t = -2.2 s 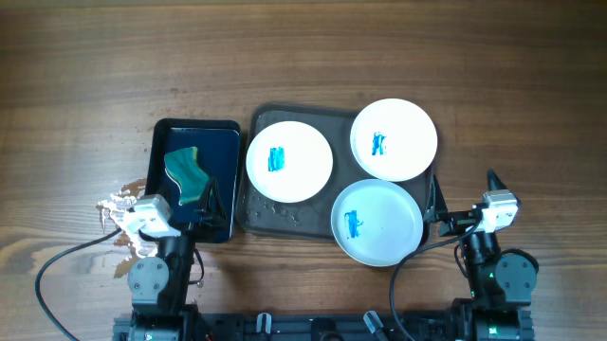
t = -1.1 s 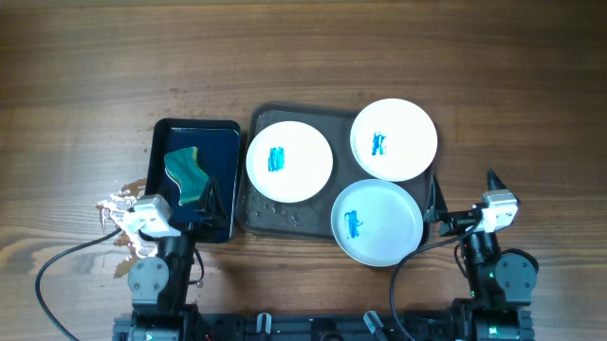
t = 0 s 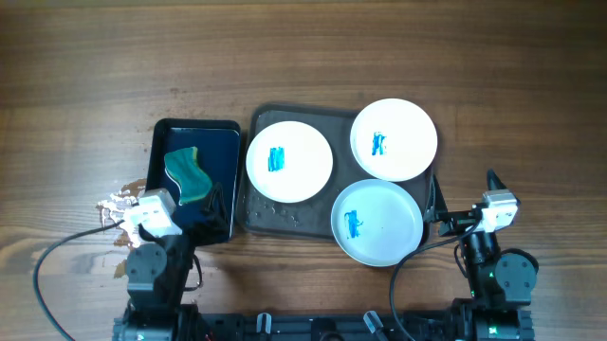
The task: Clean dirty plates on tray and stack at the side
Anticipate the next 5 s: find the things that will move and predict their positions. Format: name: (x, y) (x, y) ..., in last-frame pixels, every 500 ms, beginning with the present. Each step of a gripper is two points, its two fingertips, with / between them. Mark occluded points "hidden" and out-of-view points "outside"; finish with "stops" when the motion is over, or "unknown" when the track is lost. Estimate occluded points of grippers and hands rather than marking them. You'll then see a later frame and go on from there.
white plate with blue stain: (289, 161) (289, 161) (289, 161) (289, 161) (289, 161) (289, 161) (286, 163) (283, 166) (285, 170) stops
robot's left gripper: (174, 192)/(215, 186) (162, 178)/(210, 159) (168, 191)/(215, 173) (168, 181)/(215, 163) (168, 180)/(215, 161) (168, 180)/(215, 161) (168, 180)/(215, 162) (169, 178)/(213, 160) (185, 180)/(208, 171) (171, 177)/(183, 169) (201, 165)/(201, 165)
robot's right gripper: (434, 176)/(487, 171) (434, 176)/(486, 171) (432, 176)/(481, 172) (381, 184)/(413, 181) (318, 170)/(358, 171) (318, 161)/(358, 160) (316, 160)/(332, 160) (322, 164)/(323, 164) (325, 169)/(325, 169) stops

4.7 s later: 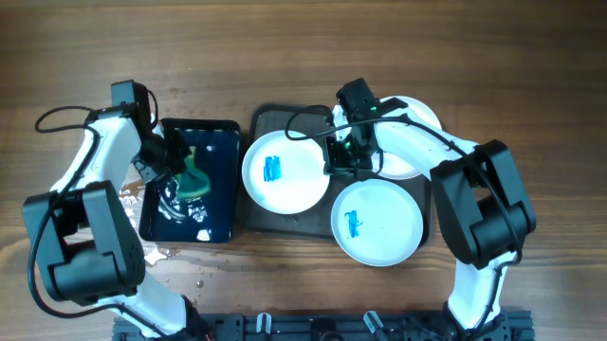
green sponge: (190, 174) (206, 173) (209, 174) (211, 173) (192, 141) (178, 116) (201, 151) (216, 175) (216, 176) (214, 172) (200, 156)
robot's left gripper: (183, 169)/(183, 169) (191, 158)/(191, 158) (191, 163)/(214, 154) (213, 171)/(213, 171) (191, 138)/(192, 138) (179, 127)/(180, 127) (204, 159)/(204, 158) (210, 176)/(225, 171) (207, 172)/(226, 165) (216, 168)/(217, 168) (194, 150)/(194, 150)

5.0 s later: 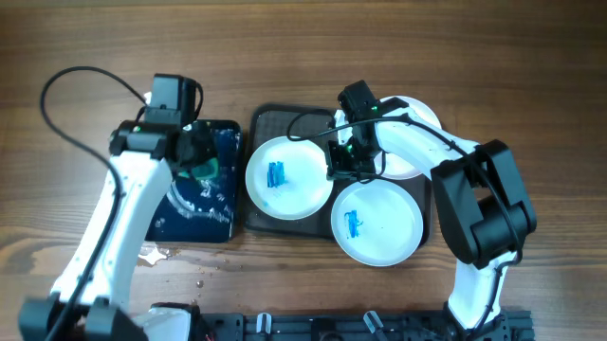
green sponge: (200, 156) (214, 152) (269, 171) (282, 184) (271, 182) (292, 184) (301, 184) (272, 178) (270, 168) (306, 163) (292, 159)
robot's left gripper: (194, 150)/(194, 150) (177, 147)/(177, 147) (275, 163)/(275, 163) (285, 185)/(285, 185) (251, 177)/(251, 177) (309, 167)/(309, 167) (302, 185)/(302, 185) (252, 172)/(252, 172) (267, 165)/(267, 165) (311, 167)/(311, 167) (290, 157)/(290, 157)

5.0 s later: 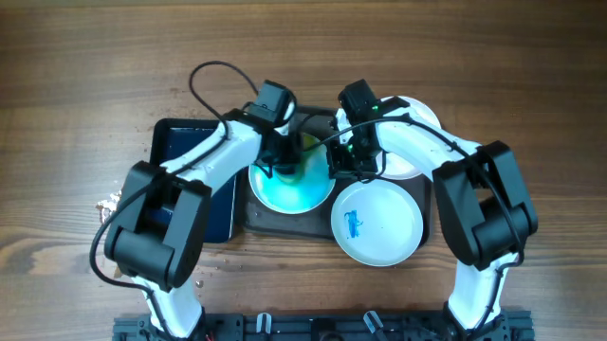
green sponge: (292, 159) (278, 146) (264, 134) (238, 123) (223, 161) (213, 168) (211, 163) (211, 163) hidden hidden hidden
white plate with blue stain: (292, 172) (291, 176) (291, 180) (290, 182) (294, 181) (296, 181) (288, 191) (284, 176) (253, 160) (213, 144) (208, 138)
robot's left gripper: (290, 157)/(290, 157) (249, 168)/(249, 168) (256, 153)/(256, 153) (236, 140)/(236, 140) (208, 151)/(208, 151) (189, 163)/(232, 148) (145, 172)/(185, 144) (134, 176)/(173, 145) (116, 183)/(151, 148) (103, 193)/(133, 154) (101, 199)/(128, 158)
robot's right gripper: (333, 177)/(334, 177) (327, 178)/(327, 179) (330, 179)/(330, 179) (332, 180)/(332, 180) (334, 183)/(335, 183) (340, 164)/(340, 164) (328, 180)/(328, 180) (331, 179)/(331, 179) (300, 143)/(301, 143) (246, 131)/(247, 131) (237, 105)/(237, 104)

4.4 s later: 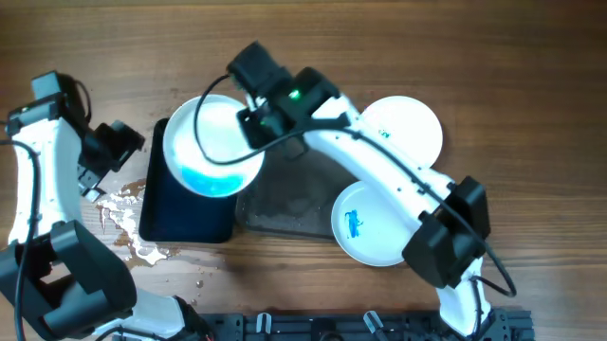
white plate with blue stain: (214, 146) (209, 139) (204, 132) (198, 125) (216, 127) (281, 109) (469, 92) (512, 116) (504, 123) stops
robot's left gripper: (107, 190)/(139, 152) (101, 199)/(127, 157) (102, 199)/(128, 158) (103, 199)/(129, 157) (103, 199)/(129, 157) (136, 174)/(170, 140) (175, 161)/(214, 135) (174, 163)/(214, 138) (172, 156)/(210, 134) (200, 171)/(224, 158) (214, 165)/(214, 165)
robot's right gripper: (257, 129)/(258, 129) (246, 114)/(246, 114) (212, 100)/(212, 100) (203, 103)/(203, 102) (212, 132)/(212, 132) (337, 84)/(338, 84) (559, 108)/(560, 109) (535, 150)/(536, 151) (519, 95)/(534, 105) (459, 94)/(472, 98) (444, 108)/(469, 115)

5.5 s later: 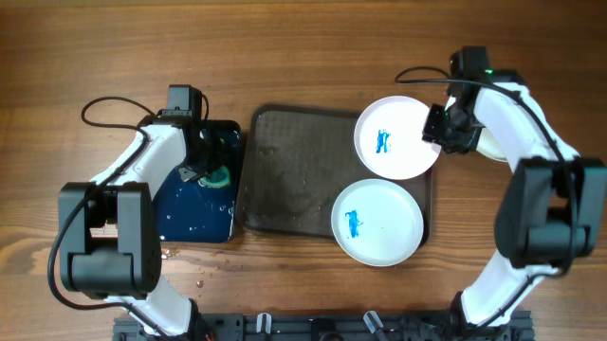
green sponge: (214, 169) (214, 169) (209, 170) (183, 153) (177, 137) (246, 165) (287, 167) (299, 176) (309, 175) (301, 174) (313, 173)
white plate with blue stain: (398, 137) (350, 148) (309, 158) (303, 160) (303, 159) (303, 160) (303, 161) (304, 163) (306, 163) stops
robot's left gripper: (214, 166)/(214, 166) (214, 167)/(214, 167) (213, 168)/(213, 168) (165, 154)/(165, 153) (170, 141)/(170, 141) (220, 160)/(220, 160) (303, 166)/(303, 166) (265, 173)/(265, 173) (338, 178)/(338, 178) (269, 172)/(269, 172) (336, 180)/(336, 180)
robot's right gripper: (429, 140)/(447, 146) (419, 150)/(419, 151) (346, 159)/(346, 159) (344, 158)/(344, 158) (344, 158)/(344, 158) (345, 160)/(345, 160) (350, 163)/(350, 163) (337, 168)/(337, 168) (352, 164)/(353, 164) (340, 168)/(340, 168) (356, 166)/(356, 166)

